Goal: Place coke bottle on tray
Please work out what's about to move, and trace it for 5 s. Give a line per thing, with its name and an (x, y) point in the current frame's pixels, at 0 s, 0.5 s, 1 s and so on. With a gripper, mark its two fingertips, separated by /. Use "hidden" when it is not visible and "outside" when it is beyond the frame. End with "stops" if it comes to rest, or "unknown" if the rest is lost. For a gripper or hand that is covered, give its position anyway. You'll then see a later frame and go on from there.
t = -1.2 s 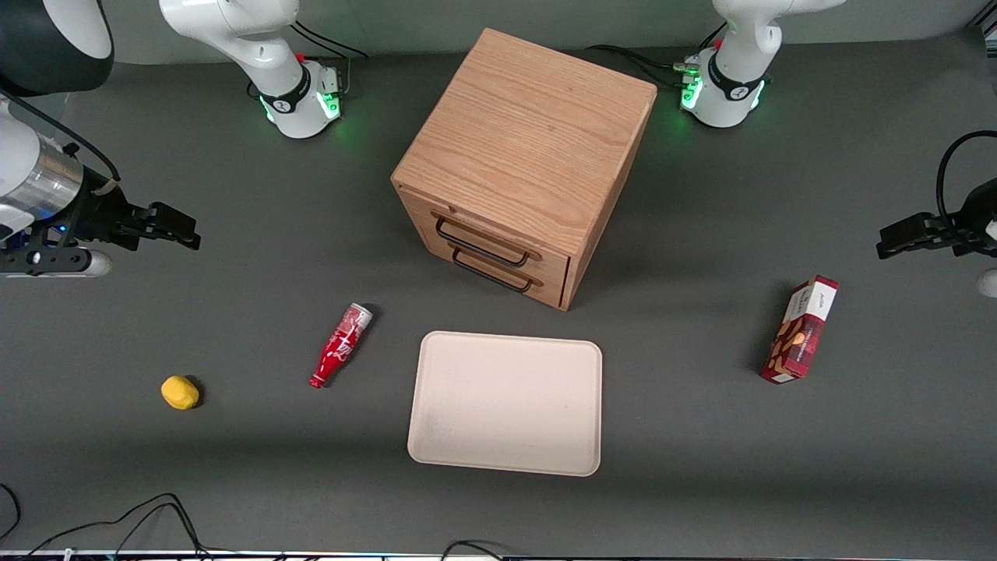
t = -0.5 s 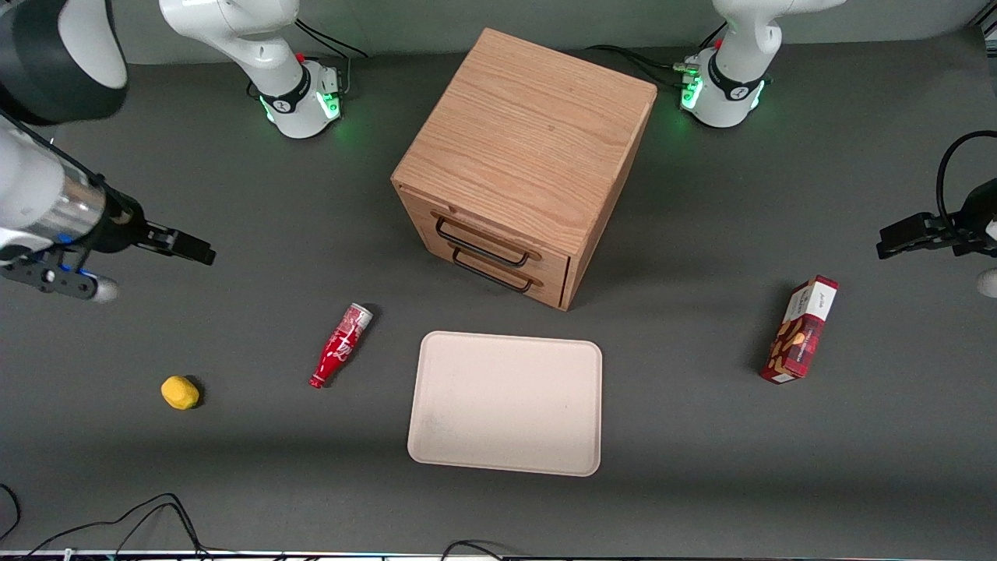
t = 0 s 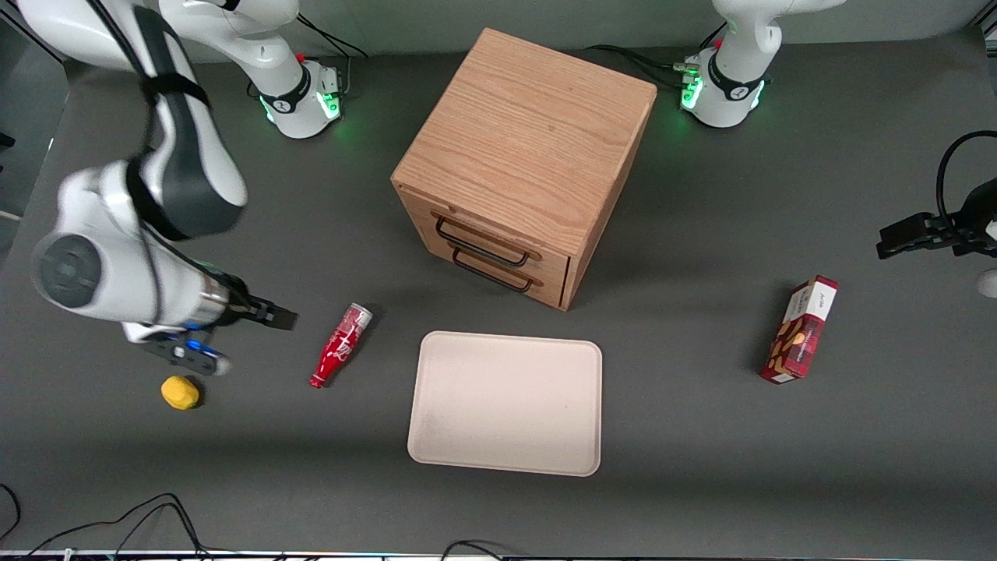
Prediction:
red coke bottle: (341, 344) (341, 344) (341, 344) (341, 344) (340, 345) (330, 344) (277, 319) (263, 306) (356, 372) (385, 381) (412, 388)
gripper: (243, 299)/(288, 316) (299, 328)/(338, 347) (322, 332)/(358, 351) (327, 334)/(361, 352) (335, 339)/(355, 349) (327, 340)/(347, 351) (270, 311)/(295, 325) (239, 285)/(267, 301) (347, 367)/(373, 378) (407, 387)/(432, 390) (416, 385)/(440, 386)

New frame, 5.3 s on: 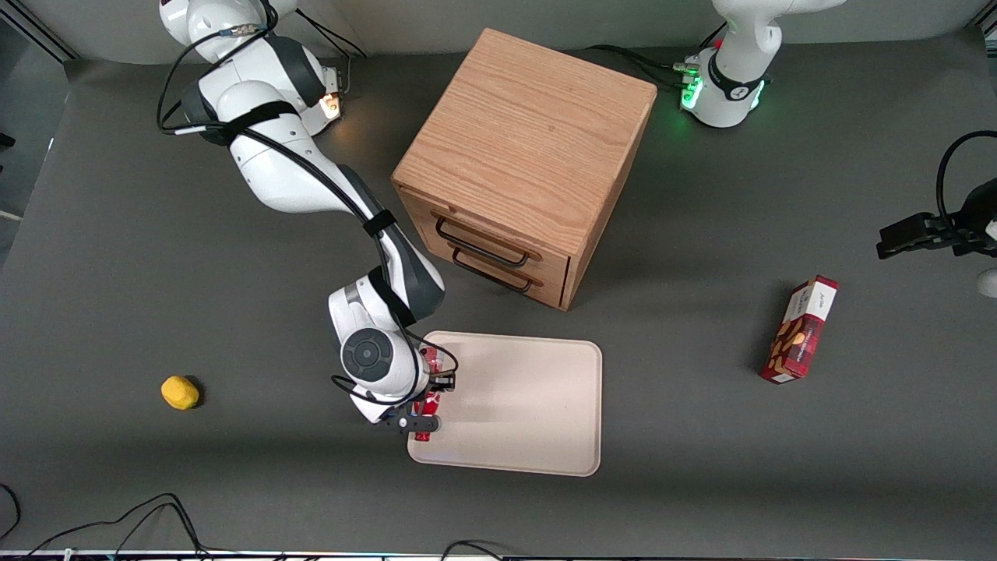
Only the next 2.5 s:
red coke bottle: (427, 391) (435, 393) (441, 393) (445, 393) stops
gripper: (418, 388)/(443, 388) (409, 391)/(451, 392) (408, 392)/(450, 392) (401, 389)/(444, 391) (344, 371)/(392, 376) (233, 304)/(286, 308)

